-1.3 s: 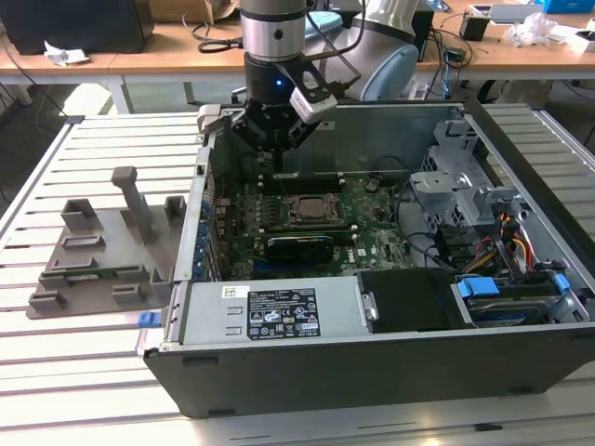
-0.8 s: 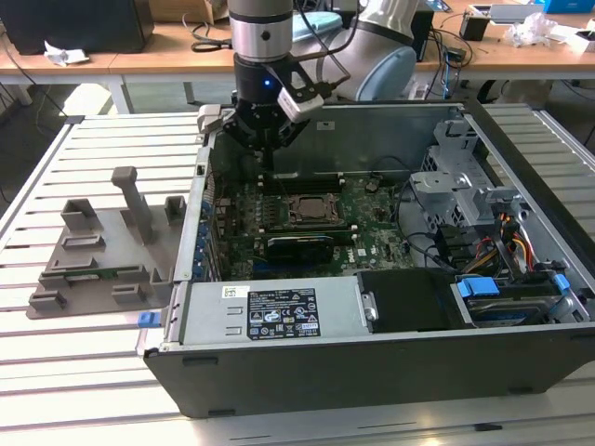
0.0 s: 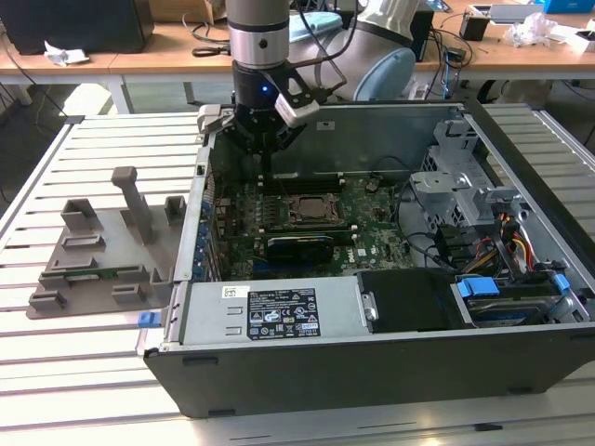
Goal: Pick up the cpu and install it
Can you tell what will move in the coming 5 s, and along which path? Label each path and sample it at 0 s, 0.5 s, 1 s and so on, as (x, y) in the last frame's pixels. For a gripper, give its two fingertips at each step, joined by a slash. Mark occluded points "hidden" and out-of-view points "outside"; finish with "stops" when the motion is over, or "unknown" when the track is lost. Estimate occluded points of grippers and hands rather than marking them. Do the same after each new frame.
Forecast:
metal CPU socket lever: (281, 184) (282, 184) (284, 183) (285, 183) (287, 183) (288, 182) (290, 182) (307, 187) stops
gripper: (271, 171)/(271, 171) (275, 171)/(274, 171) (281, 171)/(280, 171) (283, 171)/(282, 171) (283, 171)/(282, 171) (286, 171)/(286, 171) (291, 171)/(291, 171) (296, 171)/(296, 171) (301, 171)/(301, 171) stops

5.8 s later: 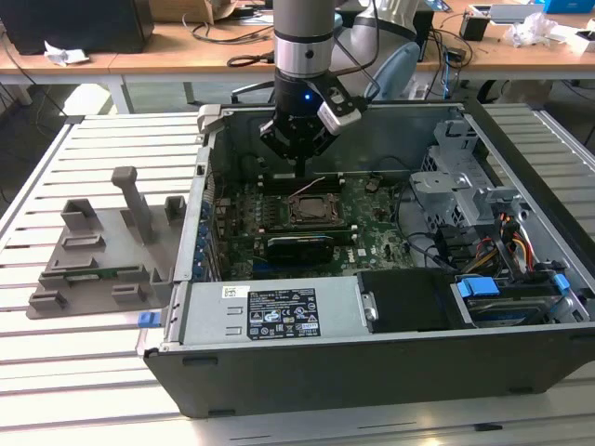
gripper: (304, 176)/(303, 177) (304, 179)/(303, 179) (304, 181)/(303, 181) (304, 184)/(303, 184) (304, 184)/(304, 185) (305, 185)/(305, 185) (306, 186)/(305, 186) (307, 186)/(307, 186) (311, 187)/(311, 187) (318, 188)/(318, 188) (323, 190)/(323, 190)

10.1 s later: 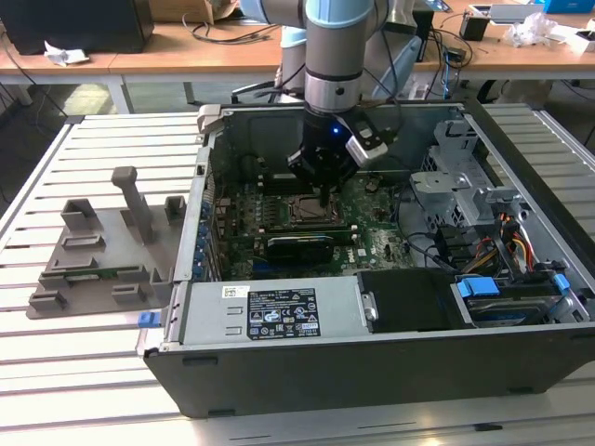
gripper: (327, 204)/(327, 204) (328, 207)/(328, 207) (329, 198)/(329, 198) (329, 193)/(329, 193) (330, 187)/(330, 187) (331, 180)/(331, 180) (331, 176)/(331, 176) (332, 171)/(332, 171) stops

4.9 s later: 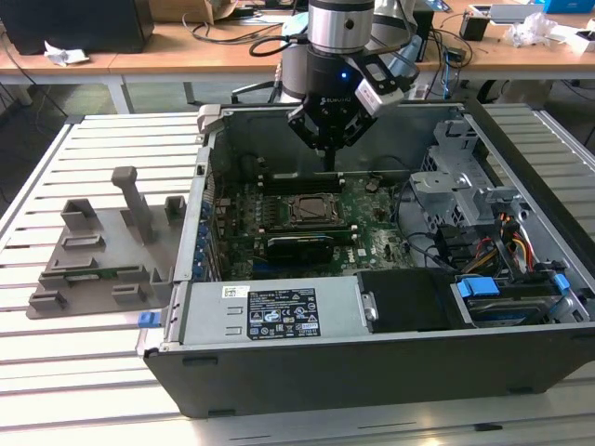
gripper: (332, 170)/(332, 170) (333, 176)/(333, 176) (334, 182)/(333, 182) (335, 191)/(334, 191) (330, 194)/(329, 194) (322, 197)/(322, 197) (321, 207)/(320, 207) (319, 209)/(319, 209) (319, 215)/(318, 215) (312, 219)/(312, 219) (303, 221)/(302, 221)

